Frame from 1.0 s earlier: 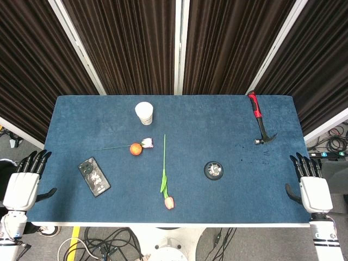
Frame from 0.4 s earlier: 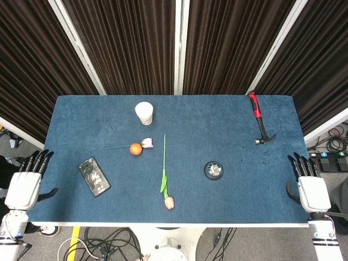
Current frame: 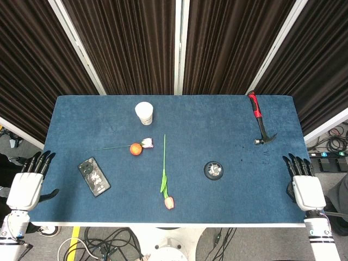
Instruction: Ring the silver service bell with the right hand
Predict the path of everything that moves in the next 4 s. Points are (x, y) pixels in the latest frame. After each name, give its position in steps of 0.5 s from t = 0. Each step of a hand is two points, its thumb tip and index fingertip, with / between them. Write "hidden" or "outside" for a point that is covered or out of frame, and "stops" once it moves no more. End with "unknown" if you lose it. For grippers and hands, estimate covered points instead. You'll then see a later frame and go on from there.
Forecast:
left robot hand: (59, 190)/(55, 153) (57, 189)/(53, 153) (53, 189)/(48, 153) (51, 190)/(45, 153) (51, 190)/(45, 153) (51, 190)/(45, 153) (51, 190)/(45, 153) (50, 190)/(44, 153) (55, 190)/(49, 153)
right robot hand: (289, 185)/(283, 157) (255, 184)/(243, 157) (235, 187)/(222, 163) (229, 189)/(216, 166) (229, 190)/(216, 166) (229, 190)/(215, 166) (229, 189)/(215, 165) (231, 189)/(217, 165) (271, 172)/(267, 140)

